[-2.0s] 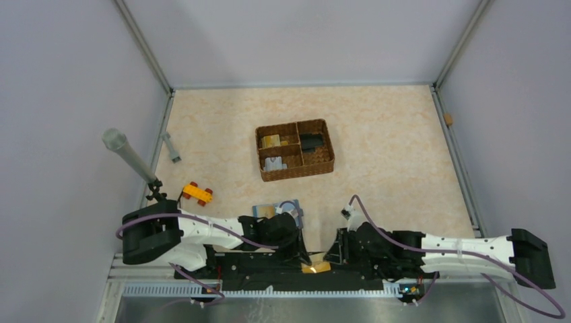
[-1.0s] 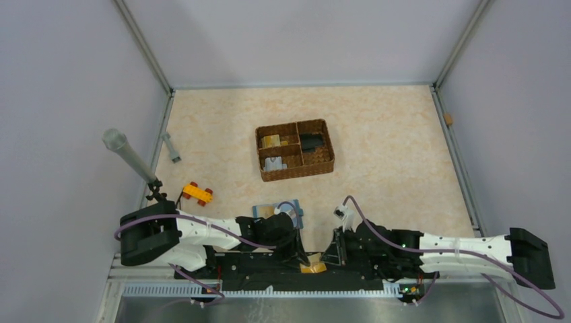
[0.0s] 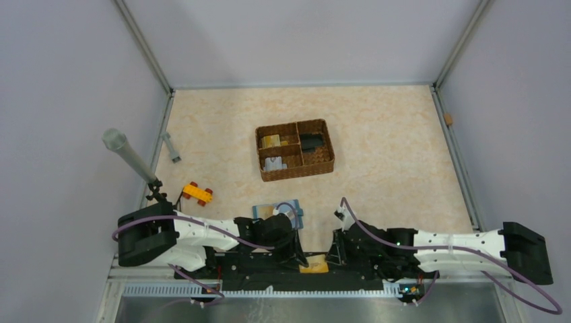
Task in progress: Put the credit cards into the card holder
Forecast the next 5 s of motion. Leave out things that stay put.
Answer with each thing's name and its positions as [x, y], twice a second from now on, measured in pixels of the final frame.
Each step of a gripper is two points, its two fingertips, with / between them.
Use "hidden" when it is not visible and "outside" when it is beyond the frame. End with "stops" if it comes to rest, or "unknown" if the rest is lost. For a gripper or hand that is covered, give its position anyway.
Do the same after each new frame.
gold credit card: [314, 264] [313, 265] [312, 265] [310, 265] [310, 265] [306, 265] [305, 256] [305, 237] [303, 229] [307, 241] [307, 226]
robot's left gripper: [299, 266]/[307, 263] [299, 266]/[307, 263] [299, 266]/[306, 264] [296, 269]/[303, 267] [297, 268]/[300, 268] [293, 267]/[294, 267] [298, 248]/[298, 248] [294, 229]/[294, 229] [297, 225]/[297, 225] [300, 233]/[300, 233] [295, 207]/[306, 218]
robot's right gripper: [325, 258]/[328, 257] [318, 258]/[323, 256] [318, 259]/[322, 258] [309, 261]/[313, 258] [307, 263]/[312, 258] [310, 259]/[314, 256] [315, 256]/[319, 253] [316, 236]/[328, 227] [308, 233]/[313, 220] [305, 233]/[306, 230] [305, 214]/[305, 214]

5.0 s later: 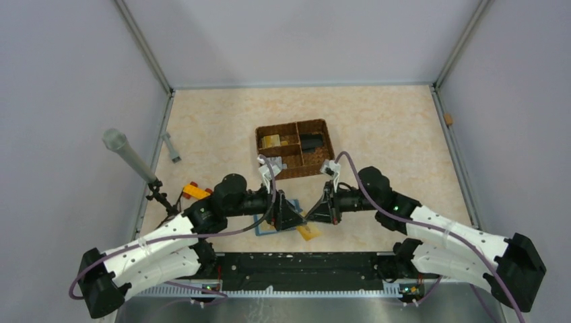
gold credit card: [307, 228] [302, 202] [286, 196] [277, 204] [269, 213] [271, 215] stops
robot's left gripper: [295, 208]/[306, 220] [299, 199]/[303, 203] [285, 198]/[285, 198] [269, 206]/[269, 206] [269, 213]/[269, 213] [272, 217]/[272, 217] stops
robot's right gripper: [304, 217]/[305, 217] [306, 192]/[306, 192] [305, 195]/[314, 190] [293, 201]/[308, 195] [289, 209]/[302, 203] [299, 208]/[301, 207] stops

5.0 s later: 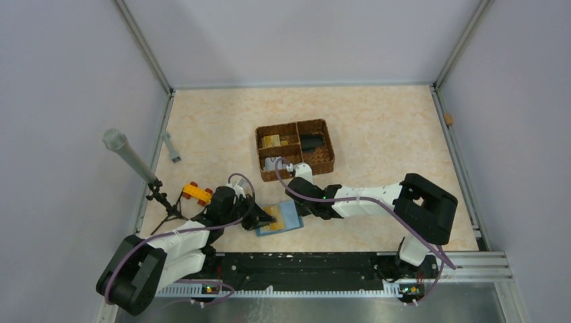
gold credit card: [275, 218] [277, 218] [277, 219] [277, 219] [280, 218] [287, 215] [297, 212] [293, 211] hidden hidden hidden
robot's left gripper: [275, 219]/[275, 219] [277, 219]/[277, 219] [274, 219]/[279, 215] [268, 222]/[277, 216] [275, 220]/[283, 215] [284, 216]/[292, 212] [275, 204]/[288, 198] [263, 212]/[273, 206] [260, 211]/[269, 207] [242, 211]/[254, 202] [239, 211]/[252, 201]
robot's right gripper: [298, 207]/[300, 206] [298, 207]/[300, 206] [297, 206]/[299, 205] [297, 206]/[299, 205] [297, 206]/[299, 205] [298, 205]/[301, 205] [308, 201]/[310, 200] [296, 195]/[299, 194] [272, 207]/[275, 206] [252, 217]/[261, 212] [285, 181]/[295, 178]

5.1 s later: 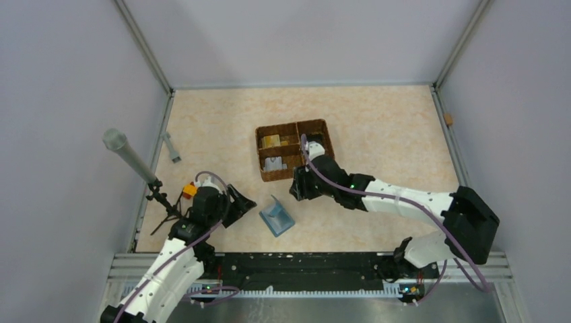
blue card holder: [277, 217] [277, 218] [276, 219] [275, 221] [275, 215] [275, 197] [275, 181] hidden hidden [282, 180] [281, 185]
robot's left gripper: [242, 213]/[254, 203] [250, 211]/[263, 201] [256, 216]/[264, 210] [261, 217]/[263, 215] [257, 215]/[264, 211] [251, 178]/[265, 168] [267, 180]/[281, 168] [274, 177]/[276, 175] [268, 176]/[269, 175] [279, 178]/[280, 178] [279, 184]/[280, 184]
robot's right gripper: [290, 190]/[301, 187] [277, 219]/[290, 211] [277, 220]/[287, 215] [279, 221]/[287, 219] [283, 221]/[283, 221] [281, 184]/[281, 184] [283, 185]/[283, 185] [276, 188]/[277, 188] [281, 189]/[300, 175] [300, 182]/[308, 177] [294, 177]/[298, 175]

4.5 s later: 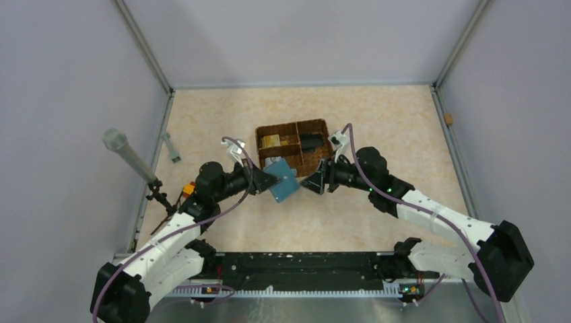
blue card holder: [282, 180] [281, 185] [281, 188] [280, 189] [279, 190] [279, 190] [280, 190] [279, 190] [278, 191] stops
robot's left gripper: [279, 177]/[280, 177] [279, 184]/[280, 184] [279, 185]/[280, 185] [277, 185]/[279, 185] [278, 187]/[280, 186] [278, 187]/[280, 186] [279, 186]/[280, 186] [278, 187]/[280, 186] [278, 186]/[279, 186] [275, 191]/[276, 190] [274, 192]/[276, 191]
robot's right gripper: [300, 182]/[308, 177] [294, 177]/[298, 174] [292, 180]/[296, 178] [296, 180]/[296, 180] [288, 184]/[288, 184] [284, 185]/[284, 185] [282, 183]/[282, 183] [284, 185]/[284, 185] [284, 191]/[289, 188] [284, 187]/[293, 181] [285, 191]/[290, 187]

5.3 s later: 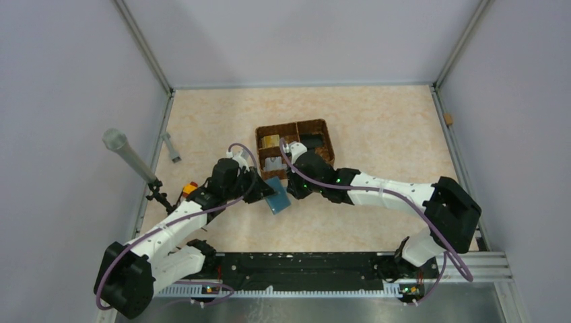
robot's right gripper: [287, 190]/[288, 189] [284, 191]/[284, 191] [282, 193]/[282, 193] [281, 193]/[281, 193] [274, 195]/[274, 195] [281, 192]/[284, 190] [290, 191]/[296, 187] [288, 191]/[290, 190] [287, 191]/[287, 191] stops

